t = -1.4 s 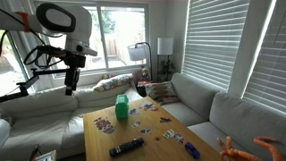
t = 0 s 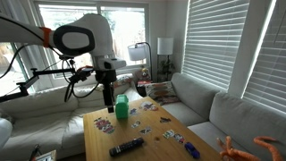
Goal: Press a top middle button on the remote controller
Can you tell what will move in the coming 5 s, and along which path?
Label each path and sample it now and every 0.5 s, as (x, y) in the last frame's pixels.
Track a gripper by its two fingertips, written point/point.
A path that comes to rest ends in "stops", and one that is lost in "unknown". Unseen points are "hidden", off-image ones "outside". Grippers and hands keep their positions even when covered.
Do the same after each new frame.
gripper: (112, 112)/(113, 102) (114, 115)/(115, 105) (119, 128)/(116, 116) (119, 132)/(115, 119) (121, 136)/(117, 124) (124, 138)/(122, 133) (126, 140)/(126, 140) (128, 142)/(128, 142) (131, 143)/(130, 143) stops

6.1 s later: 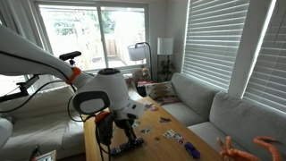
gripper: (133, 142)/(133, 142) (133, 142)/(133, 142) (133, 142)/(133, 142) (133, 142)/(133, 142) (133, 142)/(133, 142) (133, 142)/(133, 142) (133, 142)/(133, 142) (135, 143)/(133, 139) (137, 141)/(131, 131) (136, 130)/(128, 118) (128, 119)/(122, 106)

